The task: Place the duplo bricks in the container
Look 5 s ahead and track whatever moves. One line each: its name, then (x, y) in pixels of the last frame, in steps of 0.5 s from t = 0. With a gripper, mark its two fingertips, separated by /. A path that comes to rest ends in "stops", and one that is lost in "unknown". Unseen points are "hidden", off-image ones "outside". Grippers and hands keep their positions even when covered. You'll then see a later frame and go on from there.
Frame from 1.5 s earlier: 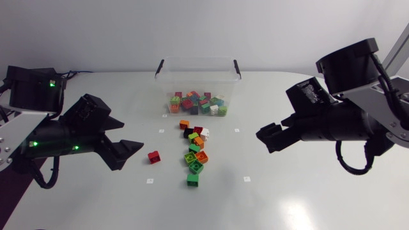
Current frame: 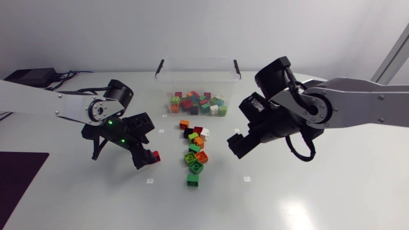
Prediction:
red duplo brick: (154, 157) (154, 157) (153, 158) (141, 153) (139, 140) hidden hidden (180, 104) stops
green duplo brick: (192, 180) (192, 180) (192, 180) (192, 180) (190, 180) (197, 160) (204, 139) (210, 98) (209, 73) hidden hidden
robot's left gripper: (148, 145)/(156, 165) (155, 155)/(160, 170) (155, 162)/(157, 167) (144, 157)/(145, 162) (142, 143)/(143, 148) (150, 101)/(153, 106) (168, 68)/(172, 72) (174, 64)/(186, 73) (162, 67)/(178, 83) (166, 109)/(177, 130) (176, 126)/(184, 151)
robot's right gripper: (228, 151)/(250, 136) (206, 184)/(221, 160) (196, 198)/(208, 171) (191, 195)/(201, 171) (194, 193)/(198, 181) (195, 185)/(197, 179) (206, 154)/(209, 148) (211, 109)/(215, 105) (208, 82)/(213, 80) (208, 70)/(213, 68) (210, 70)/(217, 69)

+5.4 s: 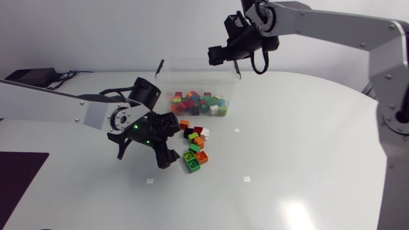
lime green duplo brick: (189, 157) (189, 157) (191, 153) (191, 149) (188, 151) (172, 154) (157, 144) (145, 119) (158, 73) (173, 70) hidden
orange duplo brick: (201, 157) (201, 157) (205, 157) (206, 157) (206, 157) (208, 159) (210, 158) (210, 155) (218, 141) (222, 122) (220, 97)
robot's left gripper: (173, 138)/(179, 161) (179, 147)/(184, 170) (184, 142)/(191, 163) (190, 139)/(197, 159) (190, 148)/(194, 159) (170, 159)/(173, 167) (158, 148)/(161, 156) (147, 119)/(151, 127) (159, 72)/(165, 79) (174, 70)/(180, 74) (176, 60)/(189, 69)
robot's right gripper: (208, 66)/(226, 62) (219, 81)/(240, 76) (216, 129)/(237, 118) (208, 155)/(226, 141) (209, 167)/(226, 152) (204, 166)/(221, 152) (200, 163)/(217, 149) (206, 160)/(212, 154) (213, 144)/(220, 139) (216, 125)/(223, 121) (213, 100)/(220, 97)

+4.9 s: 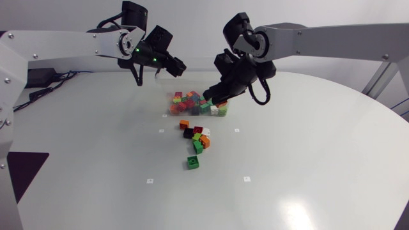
orange duplo brick: (220, 103) (218, 76) (214, 69) (211, 62) (219, 85) (221, 91) (221, 91) (221, 91) (221, 91) hidden hidden
orange duplo brick: (184, 125) (184, 125) (184, 125) (184, 125) hidden hidden (183, 124) (183, 123) (183, 123) (174, 123) (165, 120)
robot's left gripper: (176, 63)/(187, 70) (165, 63)/(183, 78) (163, 97)/(177, 115) (173, 119)/(186, 135) (175, 115)/(191, 127) (176, 117)/(193, 128) (177, 122)/(192, 131) (177, 123)/(188, 129) (179, 126)/(187, 130) (171, 126)/(177, 129) (162, 123)/(168, 127)
robot's right gripper: (213, 105)/(221, 102) (211, 78)/(218, 76) (205, 67)/(212, 65) (206, 64)/(213, 63) (204, 68)/(222, 64) (216, 75)/(239, 70) (220, 98)/(242, 92) (218, 118)/(239, 109) (212, 135)/(231, 124) (205, 145)/(222, 133) (203, 148)/(219, 136)

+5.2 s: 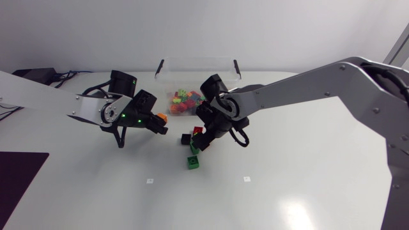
orange duplo brick: (162, 118) (154, 109) (156, 81) (169, 66) hidden hidden hidden (185, 96) stops
orange duplo brick: (205, 142) (205, 142) (208, 141) (216, 128) (221, 108) (218, 90) (215, 73) (212, 68) (209, 82) (206, 93) (206, 93)
robot's left gripper: (159, 122)/(165, 125) (152, 113)/(159, 117) (152, 78)/(158, 81) (170, 70)/(176, 73) (176, 64)/(190, 71) (162, 72)/(179, 87) (170, 103)/(181, 124) (177, 124)/(180, 147) (185, 132)/(184, 154) (188, 133)/(186, 152) (184, 144)/(183, 153)
robot's right gripper: (199, 147)/(213, 136) (201, 146)/(208, 140) (204, 147)/(208, 144) (210, 133)/(215, 130) (216, 108)/(221, 106) (216, 70)/(221, 69) (211, 65)/(216, 64) (205, 64)/(217, 61) (212, 72)/(232, 67) (220, 119)/(237, 109) (213, 141)/(226, 128)

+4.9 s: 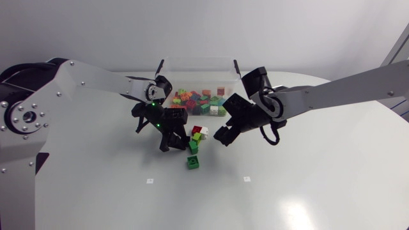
black duplo brick: (185, 141) (178, 141) (172, 135) (167, 128) (165, 125) (169, 108) (183, 77) (186, 73) (180, 91) (174, 105) (174, 105)
white duplo brick: (204, 133) (204, 133) (204, 133) (204, 133) hidden hidden hidden hidden hidden (211, 68) (210, 77)
robot's left gripper: (187, 141)/(185, 152) (177, 142)/(176, 149) (169, 133)/(167, 141) (165, 128)/(163, 137) (164, 126)/(162, 136) (165, 120)/(164, 130) (186, 76)/(189, 83) (186, 64)/(191, 70) (177, 64)/(191, 75) (158, 69)/(176, 85) (165, 91)/(178, 111)
robot's right gripper: (214, 139)/(227, 127) (206, 138)/(217, 124) (203, 142)/(212, 128) (205, 143)/(211, 133) (201, 139)/(205, 132) (206, 142)/(208, 136) (216, 121)/(220, 115) (215, 99)/(221, 94) (211, 76)/(218, 73) (207, 67)/(214, 65) (205, 69)/(217, 66)

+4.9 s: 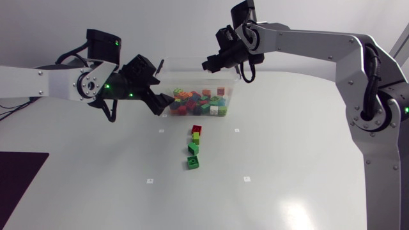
white duplo brick: (210, 70) (208, 105) stops
green duplo brick: (193, 149) (193, 149) (193, 149) (193, 149) (193, 149) (192, 151) (192, 152) (192, 153) (191, 154) (184, 150) (167, 117)
robot's left gripper: (161, 84)/(176, 103) (176, 111)/(184, 135) (186, 135)/(184, 161) (190, 139)/(181, 162) (194, 139)/(183, 160) (194, 147)/(184, 163) (198, 146)/(190, 159) (197, 153)/(190, 165) (194, 155)/(190, 163) (186, 155)/(186, 162) (162, 121)/(166, 124)
robot's right gripper: (207, 70)/(215, 68) (205, 64)/(223, 59) (221, 81)/(240, 73) (230, 111)/(249, 102) (230, 119)/(248, 109) (231, 120)/(249, 109) (231, 120)/(250, 110) (232, 121)/(251, 111) (228, 126)/(246, 113) (220, 144)/(238, 127) (197, 161)/(217, 147)

